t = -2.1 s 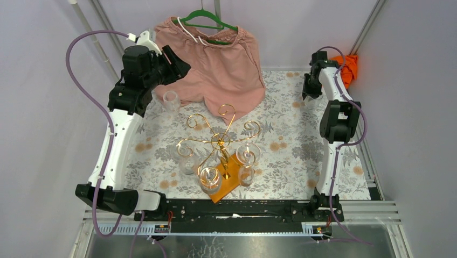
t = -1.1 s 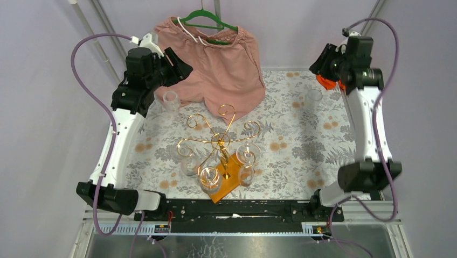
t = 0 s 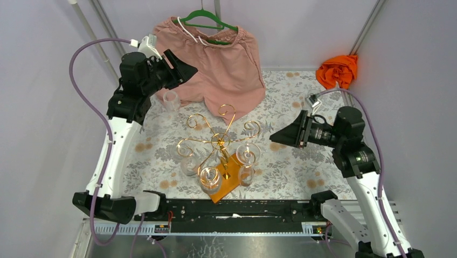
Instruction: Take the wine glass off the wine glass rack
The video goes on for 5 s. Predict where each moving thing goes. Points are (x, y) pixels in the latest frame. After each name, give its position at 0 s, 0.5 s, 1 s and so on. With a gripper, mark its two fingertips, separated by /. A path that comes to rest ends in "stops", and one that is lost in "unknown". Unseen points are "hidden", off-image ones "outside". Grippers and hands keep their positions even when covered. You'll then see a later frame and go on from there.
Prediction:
clear champagne flute: (247, 169) (247, 169) (245, 168) (246, 163) (248, 164) (249, 165) (248, 169) (239, 172) (240, 165) (254, 157) (278, 144)
robot's right gripper: (270, 136)/(272, 138) (258, 143)/(260, 145) (250, 148)/(251, 148) (251, 146)/(251, 146) (252, 144)/(252, 144) (253, 145)/(253, 145) (250, 154)/(250, 154) (237, 158)/(237, 158) (241, 148)/(241, 148) (256, 145)/(257, 145) (287, 139)/(288, 139)

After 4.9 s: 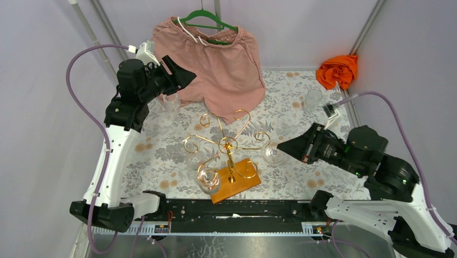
clear champagne flute: (274, 155) (287, 117) (262, 74) (241, 50) (227, 32) (226, 42) (218, 48) (206, 54) (200, 54) (197, 55) (194, 55)
robot's left gripper: (186, 78)/(196, 74) (192, 76)/(201, 72) (201, 55)/(201, 50) (193, 50)/(189, 47) (192, 53)/(187, 50) (191, 53)/(186, 51) (191, 52)/(185, 50) (192, 53)/(184, 51) (186, 56)/(183, 56) stops
robot's right gripper: (277, 144)/(277, 144) (292, 106)/(293, 106) (265, 59)/(266, 59) (249, 29)/(249, 30) (254, 15)/(253, 16) (259, 25)/(259, 26) (253, 31)/(252, 31) (241, 34)/(240, 35) (239, 35)/(238, 35) (238, 35)/(237, 35) (240, 36)/(222, 42)

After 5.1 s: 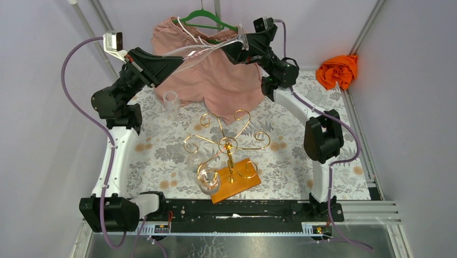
clear champagne flute: (193, 55) (180, 45) (141, 42) (131, 86) (135, 93) (142, 94) (147, 95) stops
robot's left gripper: (182, 56)/(182, 57) (169, 44)/(169, 44) (126, 33)/(128, 31) (126, 78)/(127, 77) (135, 91)/(136, 90) (141, 93)/(143, 92) (142, 89)/(144, 88) (143, 87)/(145, 86) (142, 87)/(146, 85) (137, 79)/(143, 76) (132, 61)/(138, 56)
robot's right gripper: (240, 36)/(219, 44) (240, 50)/(226, 62) (262, 55)/(248, 66) (262, 63)/(252, 74) (264, 65)/(268, 71) (264, 72)/(273, 78) (263, 71)/(272, 77) (262, 70)/(270, 77) (261, 72)/(268, 79) stops

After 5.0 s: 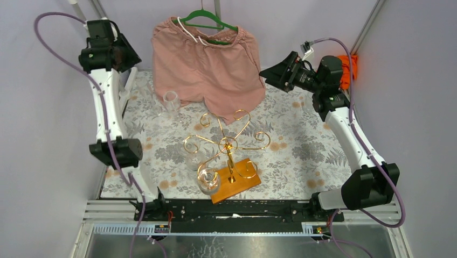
gold wire rack with wooden base: (230, 161) (230, 161) (230, 161) (230, 161) (230, 161) (230, 160) (229, 159) (229, 159) (231, 160) (236, 151) (240, 143)
clear wine glass: (195, 158) (195, 158) (195, 158) (195, 158) (195, 158) (194, 157) (192, 155) (191, 155) (195, 157) (201, 145) (206, 137)
clear wine glass: (208, 181) (208, 181) (208, 181) (208, 181) (208, 181) (208, 180) (208, 177) (208, 177) (211, 180) (213, 168) (218, 159)
robot's left gripper: (131, 64)/(137, 60) (165, 64)/(167, 61) (173, 78)/(175, 74) (174, 78)/(175, 75) stops
robot's right gripper: (260, 73)/(266, 80) (262, 76)/(268, 82) (257, 101)/(259, 107) (240, 115)/(241, 119) (233, 117)/(233, 118) (231, 115)/(231, 116) (227, 109)/(228, 110) (228, 109)/(228, 111) (234, 114)/(234, 115) (242, 106)/(243, 107) (247, 97)/(247, 98)

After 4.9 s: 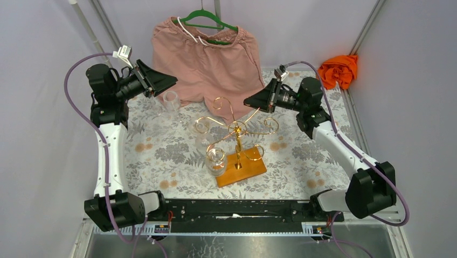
gold wire rack with wooden base: (239, 146) (245, 134) (249, 126) stops
clear wine glass: (204, 140) (213, 125) (219, 114) (221, 110) stops
clear wine glass: (216, 162) (224, 146) (229, 136) (231, 132) stops
robot's left gripper: (175, 81)/(177, 78) (175, 81)/(177, 78) (177, 82)/(178, 79) (181, 84)/(183, 81) (190, 87)/(192, 83) (205, 91)/(206, 87) (211, 94)/(211, 89) stops
robot's right gripper: (245, 100)/(245, 101) (253, 89)/(253, 90) (262, 78)/(262, 79) (262, 76)/(262, 79) (266, 68)/(268, 75) (285, 69)/(290, 76) (294, 70)/(299, 76) (297, 71)/(301, 75) (297, 72)/(301, 77) (296, 74)/(299, 79) (295, 76)/(298, 81)

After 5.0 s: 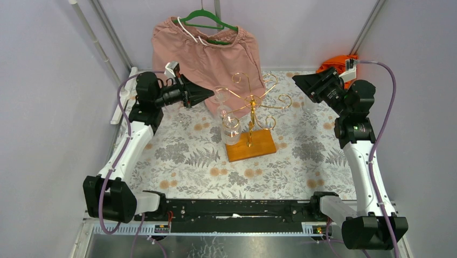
clear wine glass: (223, 109) (221, 102) (227, 99) (232, 105) (226, 117) (208, 106) (207, 68) (221, 45) (244, 50) (248, 51) (251, 50)
robot's left gripper: (214, 91)/(214, 91) (210, 80)/(210, 80) (221, 79)/(221, 79) (225, 86)/(225, 86) (220, 98)/(220, 98) (199, 91)/(199, 91) (189, 58)/(189, 58) (186, 32)/(186, 32) (206, 43)/(206, 43) (209, 44)/(209, 44) (213, 42)/(213, 42)
robot's right gripper: (295, 76)/(298, 81) (294, 76)/(298, 81) (294, 76)/(298, 81) (294, 77)/(297, 82) (294, 77)/(297, 82) (294, 76)/(297, 82) (292, 79)/(296, 85) (290, 75)/(294, 81) (296, 47)/(292, 48) (291, 47)/(282, 48) (280, 48)/(272, 50)

